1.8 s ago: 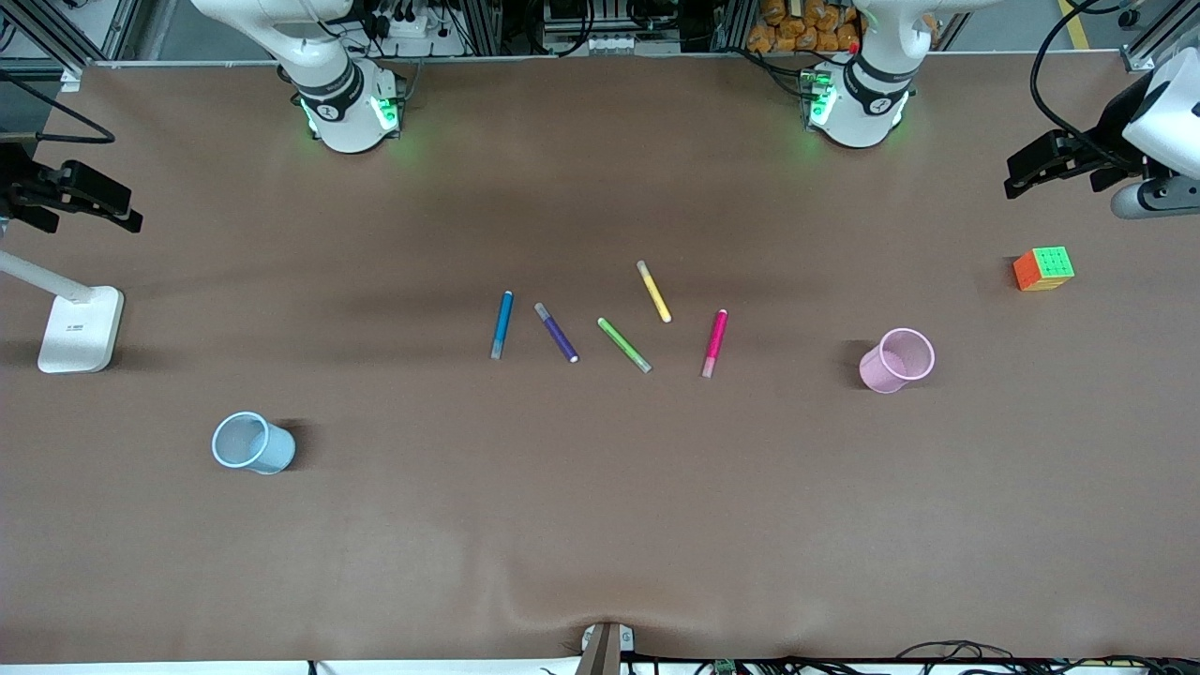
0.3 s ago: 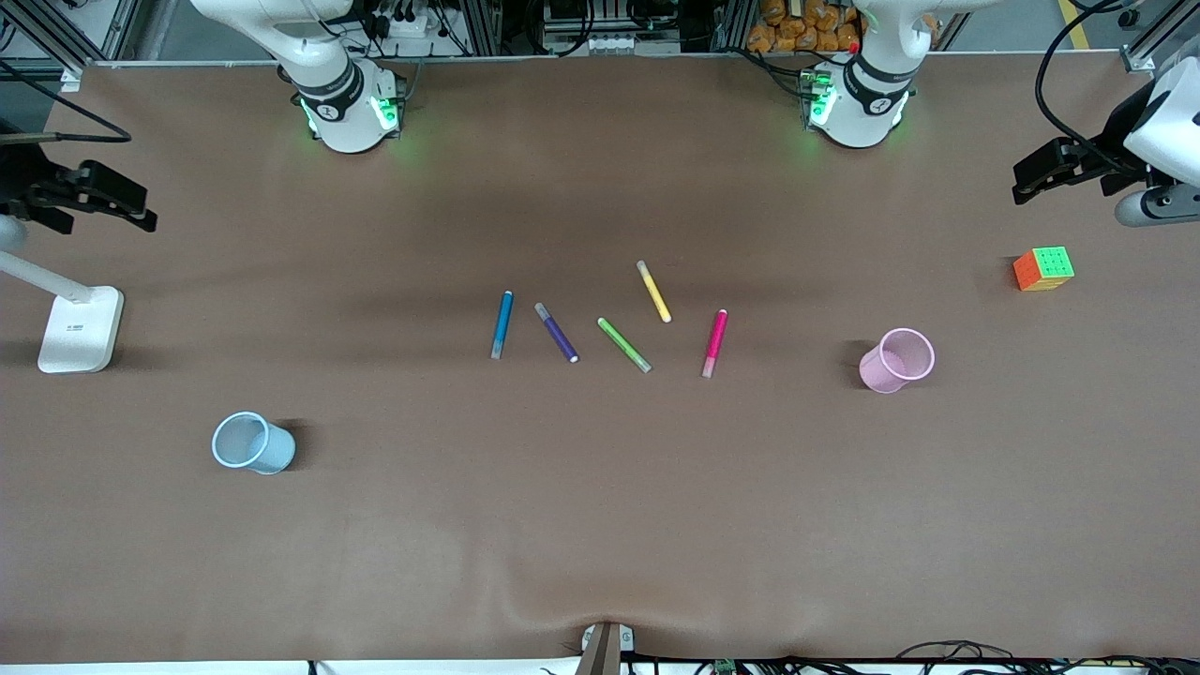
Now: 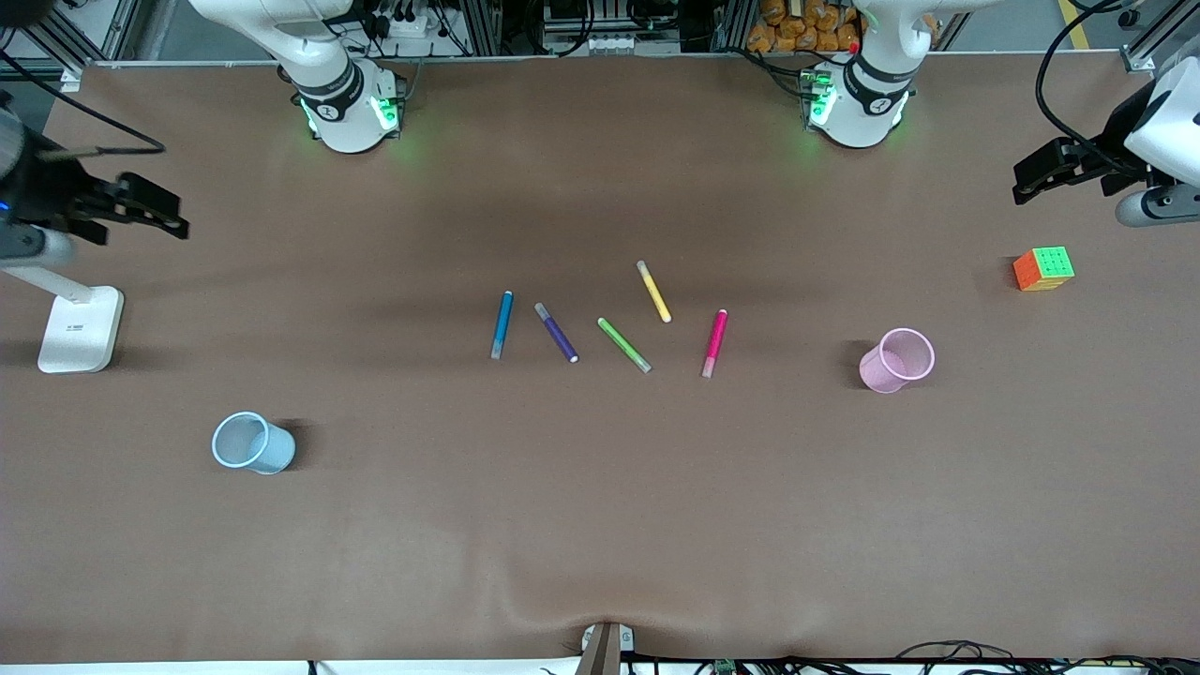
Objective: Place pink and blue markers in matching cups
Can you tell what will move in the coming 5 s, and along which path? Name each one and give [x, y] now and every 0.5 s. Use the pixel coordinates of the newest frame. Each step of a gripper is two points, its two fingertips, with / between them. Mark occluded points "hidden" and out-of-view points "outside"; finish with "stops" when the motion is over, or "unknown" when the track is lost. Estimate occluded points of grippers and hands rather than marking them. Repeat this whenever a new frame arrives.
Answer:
robot's left gripper: [1022, 200]/[1104, 191] [1020, 201]/[1102, 192] [1017, 206]/[1098, 197] [1015, 208]/[1096, 199] [1012, 211]/[1092, 203] [999, 220]/[1077, 213] [957, 237]/[1033, 234] [940, 247]/[1013, 246] [939, 252]/[1012, 251] [934, 266]/[1007, 265] [900, 280]/[970, 283]
robot's right gripper: [113, 238]/[187, 232] [229, 289]/[293, 276] [304, 342]/[363, 328] [357, 361]/[412, 354] [426, 356]/[478, 351] [443, 357]/[493, 352] [464, 347]/[512, 343] [472, 342]/[520, 338] [475, 341]/[515, 339] [491, 343]/[501, 343] [490, 347]/[499, 347]

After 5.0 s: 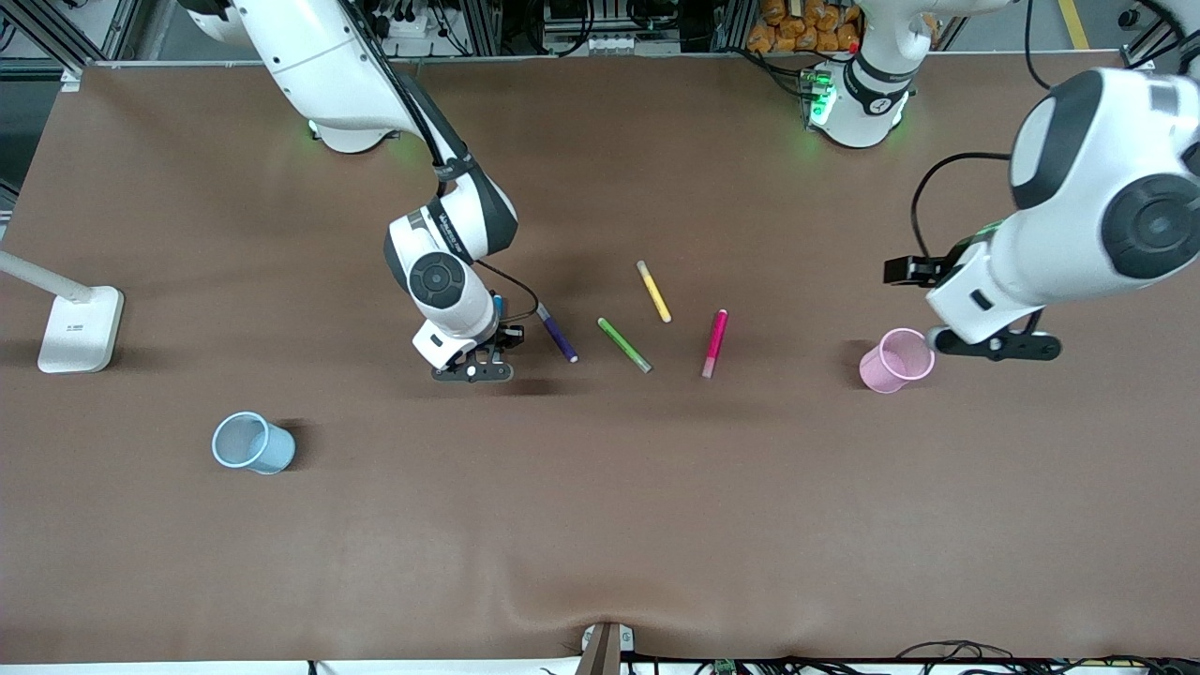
blue marker: [495, 326] [468, 339] [401, 369] [312, 408] [263, 416] [237, 422] [228, 429] [223, 435] [230, 438] stops
robot's left gripper: [896, 281]/[966, 284] [849, 301]/[914, 308] [776, 326]/[835, 339] [728, 322]/[774, 337] [713, 332]/[747, 346] [705, 341]/[730, 352] [699, 347]/[722, 358] stops
robot's right gripper: [490, 348]/[499, 347] [467, 360]/[476, 359] [404, 393]/[414, 390] [310, 430]/[321, 426] [245, 446]/[256, 442] [226, 441]/[237, 436] [218, 447]/[229, 440] [222, 451]/[231, 444] [238, 455]/[247, 447] [243, 453]/[251, 445] [235, 460]/[254, 442]

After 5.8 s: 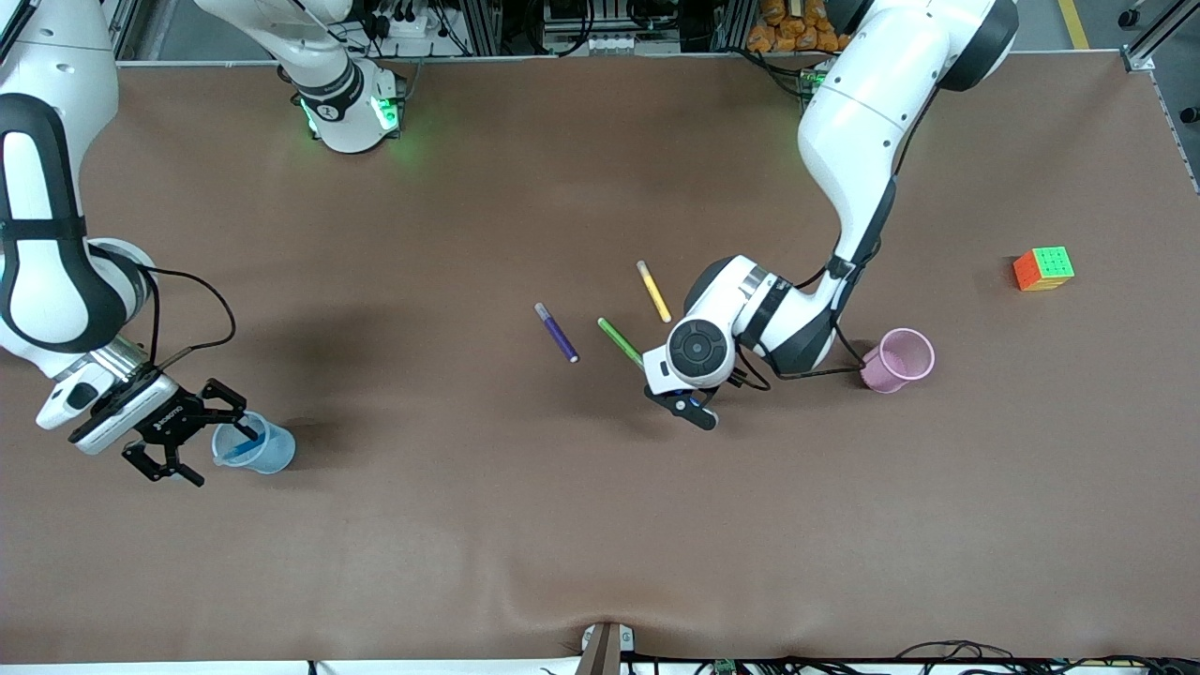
pink marker: hidden hidden [843, 347] [917, 335] [930, 319] [938, 330] [945, 345] [935, 349] [927, 355] stops
robot's left gripper: [705, 363]/[713, 367] [742, 366]/[752, 370] [837, 368]/[849, 372] [919, 349]/[931, 354] [919, 330]/[930, 335] [924, 338]/[934, 344] [931, 355]/[941, 361] [902, 361]/[911, 368] stops
robot's right gripper: [205, 482]/[255, 440] [190, 476]/[242, 436] [178, 461]/[232, 425] [165, 427]/[220, 396] [139, 371]/[198, 348] [106, 305]/[169, 294] [78, 263]/[144, 263] [48, 255]/[119, 257] [66, 252]/[140, 250] [67, 247]/[141, 243] [55, 219]/[131, 215]

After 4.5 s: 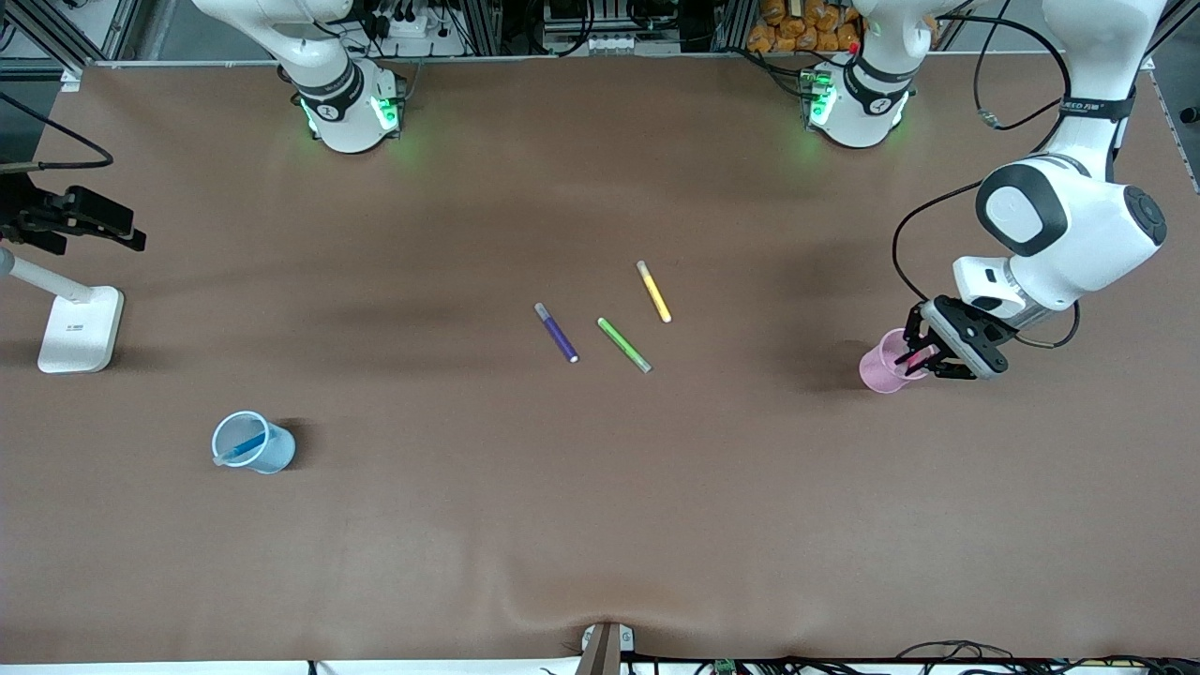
pink marker: [928, 354] [926, 354] [921, 351] [914, 358] [907, 366] stops
robot's left gripper: [899, 366]/[907, 374] [899, 364]/[906, 373] [892, 360]/[899, 369] [886, 359]/[892, 368] [882, 356]/[894, 371] [869, 341]/[905, 386] [860, 346]/[908, 383] [867, 334]/[928, 356] [903, 315]/[970, 330] [947, 275]/[1022, 280] [994, 258]/[1073, 257]
robot's right gripper: [67, 247]/[141, 244] [57, 221]/[133, 217] [40, 209]/[119, 206] [27, 209]/[106, 208] [1, 205]/[76, 208] [3, 208]/[78, 209] [12, 209]/[88, 212] stops

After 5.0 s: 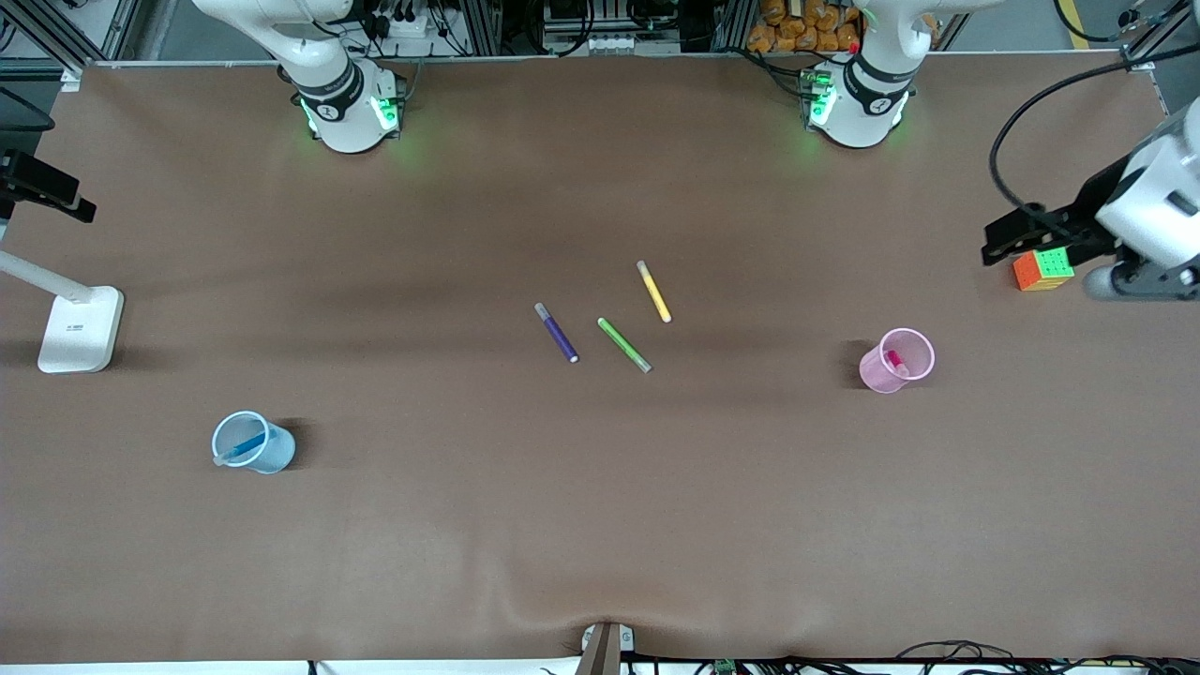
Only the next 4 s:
robot's left gripper: [990, 261]/[1069, 260] [1014, 219]/[1095, 216] [1008, 218]/[1087, 214] [1015, 218]/[1094, 213] [1044, 218]/[1124, 209] [1037, 224]/[1114, 208] stops

